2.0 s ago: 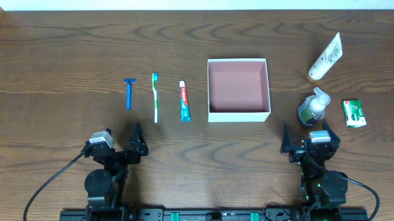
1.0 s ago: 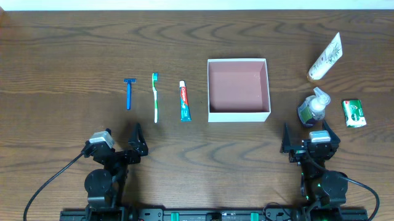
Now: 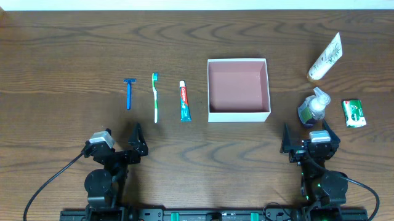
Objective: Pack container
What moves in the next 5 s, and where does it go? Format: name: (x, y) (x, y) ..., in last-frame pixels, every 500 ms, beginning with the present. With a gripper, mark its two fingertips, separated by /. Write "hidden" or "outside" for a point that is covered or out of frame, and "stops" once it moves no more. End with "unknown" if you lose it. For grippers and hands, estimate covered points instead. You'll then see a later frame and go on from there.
robot's left gripper: (109, 130)/(138, 126) (109, 130)/(138, 126) (109, 130)/(138, 126) (105, 121)/(133, 119) (115, 110)/(145, 110) (124, 51)/(154, 49) (132, 73)/(164, 75) (148, 81)/(177, 81) (149, 93)/(177, 89) (129, 93)/(156, 85) (145, 94)/(171, 89)

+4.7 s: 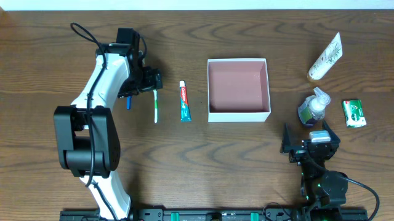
teal and red toothpaste tube: (184, 101) (184, 101) (184, 101) (184, 101) (184, 101) (184, 101) (184, 101) (181, 102) (180, 99) (187, 78) (196, 48)
robot's left gripper: (133, 92)/(160, 86) (158, 92)/(184, 90) (162, 93)/(189, 92) (164, 99)/(191, 98) (166, 98)/(192, 96) (169, 101)/(195, 99) (168, 102)/(194, 100) (173, 102)/(188, 100) (180, 99)/(182, 99) (186, 60)/(189, 59) (199, 43)/(202, 43)

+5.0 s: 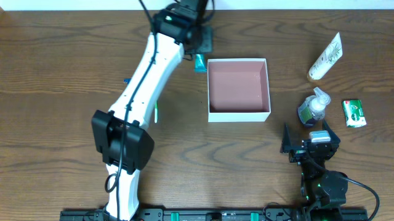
teal and red toothpaste tube: (199, 49) (213, 60) (223, 80) (221, 90) stops
robot's left gripper: (202, 44)/(205, 44) (218, 54)/(222, 54) (226, 65)/(230, 65) (222, 80)/(226, 80) (215, 70)/(224, 70) (152, 75)/(163, 71) (123, 98)/(135, 95) (117, 99)/(129, 97) (117, 95)/(129, 94) (118, 93)/(129, 92) (119, 97)/(131, 95)

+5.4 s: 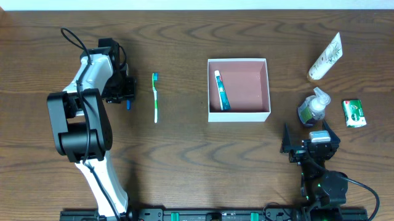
blue razor: (129, 93) (126, 93) (161, 71) (196, 48) (213, 49) (218, 65) (222, 80) (219, 87) (219, 90) (216, 92) (211, 96)
robot's left gripper: (120, 100)/(132, 99) (126, 98)/(126, 98) (124, 82)/(125, 82) (187, 39)/(188, 39) (218, 55)/(219, 55) (224, 75)/(225, 75) (223, 86)/(224, 86) (221, 91)/(222, 91) (220, 94)/(222, 94) (219, 94)/(223, 93) (216, 90)/(220, 89)

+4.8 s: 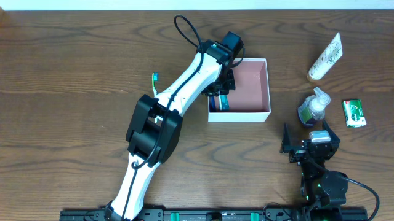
green and white toothbrush: (155, 98) (155, 98) (155, 98) (155, 98) (155, 98) (157, 98) (155, 97) (155, 93) (156, 88) (173, 41) (222, 44)
robot's left gripper: (219, 93)/(223, 92) (203, 61)/(208, 59) (174, 60)/(181, 58) (158, 89)/(165, 88) (156, 100)/(162, 98) (156, 106)/(162, 104) (150, 104)/(157, 103) (152, 102)/(158, 101) (156, 101)/(157, 101) (168, 40)/(169, 40) (231, 50)/(232, 50)

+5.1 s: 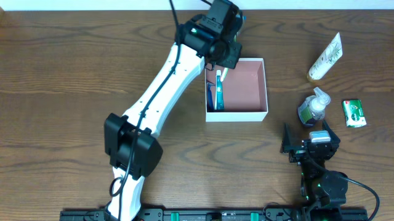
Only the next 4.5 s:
green and white toothbrush: (233, 48) (226, 69) (224, 79) (222, 87) (233, 92) stops
robot's left gripper: (232, 55)/(233, 55) (224, 74)/(225, 74) (224, 80)/(226, 81) (222, 91)/(223, 91) (222, 91)/(224, 91) (227, 84)/(230, 85) (235, 82)/(238, 83) (246, 88)/(248, 89) (242, 89)/(245, 90) (238, 88)/(241, 89)

